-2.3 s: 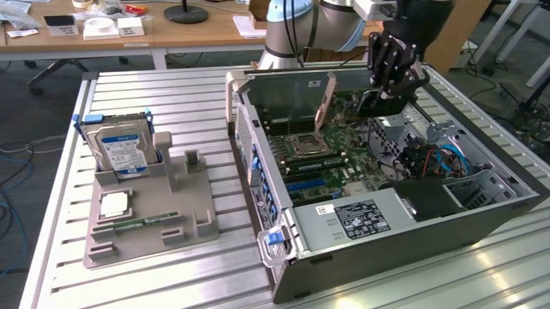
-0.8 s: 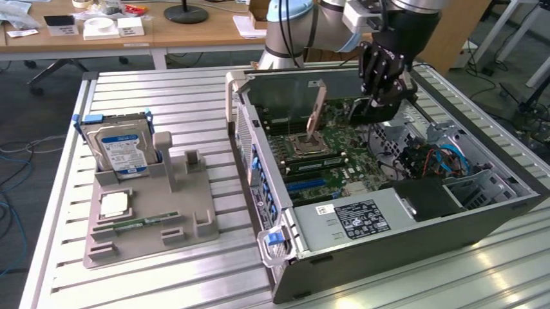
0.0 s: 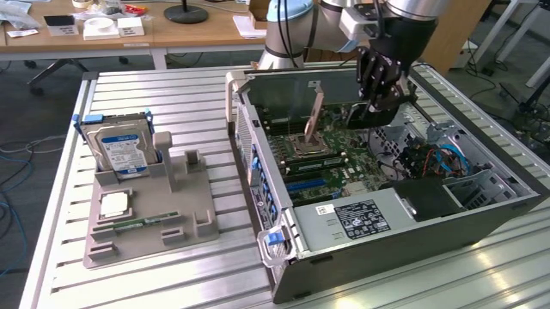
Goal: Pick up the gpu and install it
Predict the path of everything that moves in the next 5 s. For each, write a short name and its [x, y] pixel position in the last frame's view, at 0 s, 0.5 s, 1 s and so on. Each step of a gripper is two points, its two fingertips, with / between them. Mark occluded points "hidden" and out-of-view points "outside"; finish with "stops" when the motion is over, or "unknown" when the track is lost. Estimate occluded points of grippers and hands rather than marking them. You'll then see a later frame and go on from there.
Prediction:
graphics card with metal bracket: [349, 117] [346, 120] [344, 123] [342, 125] [340, 126] [338, 128] [336, 130] [333, 133] [331, 137] stops
gripper: [361, 111]/[365, 118] [360, 115]/[364, 122] [356, 118]/[360, 125] [353, 121]/[357, 128] [353, 122]/[357, 128] [351, 122]/[355, 129] [348, 124]/[352, 131] [345, 128]/[349, 134] [343, 131]/[347, 138] [342, 135]/[345, 142] [340, 138]/[344, 145]

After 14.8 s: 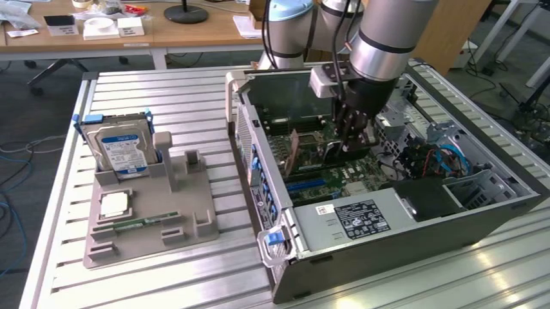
graphics card with metal bracket: [325, 154] [324, 154] [324, 155] [323, 156] [322, 157] [321, 158] [319, 159] [317, 161] [315, 163] stops
gripper: [337, 148]/[340, 155] [337, 150]/[340, 157] [337, 150]/[340, 157] [336, 151]/[340, 158] [335, 152]/[339, 159] [333, 153]/[337, 160] [331, 154]/[335, 161] [329, 156]/[332, 163] [327, 158]/[331, 165] [325, 159]/[328, 166] [322, 161]/[325, 168]

